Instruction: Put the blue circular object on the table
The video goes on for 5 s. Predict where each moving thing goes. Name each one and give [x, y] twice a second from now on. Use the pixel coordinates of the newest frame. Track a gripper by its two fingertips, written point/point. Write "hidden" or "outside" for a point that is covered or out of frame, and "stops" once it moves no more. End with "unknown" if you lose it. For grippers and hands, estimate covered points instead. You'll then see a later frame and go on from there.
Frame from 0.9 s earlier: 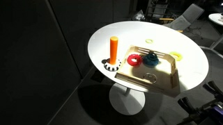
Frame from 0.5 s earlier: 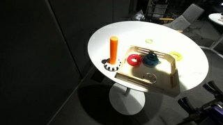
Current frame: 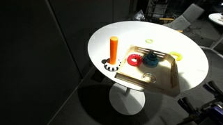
gripper: outside [206, 4]/[187, 4] [200, 12]/[182, 13] [199, 18]/[181, 19] [186, 36]/[170, 38] [176, 48]/[161, 50] [175, 52]/[159, 55] [174, 52]/[159, 55] [170, 53]/[156, 56] [168, 53]/[154, 56] [165, 55]/[156, 56]

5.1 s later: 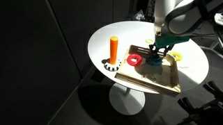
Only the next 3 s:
small teal ring: [155, 57] [156, 57] [155, 53] [160, 42] [164, 47] [166, 46] [171, 47]
gripper: [164, 55]/[157, 56] [162, 56]/[158, 57] [161, 53]/[158, 54] [165, 42]/[163, 42] [176, 40]/[168, 41] [187, 38]/[171, 40] [200, 32]/[184, 36]

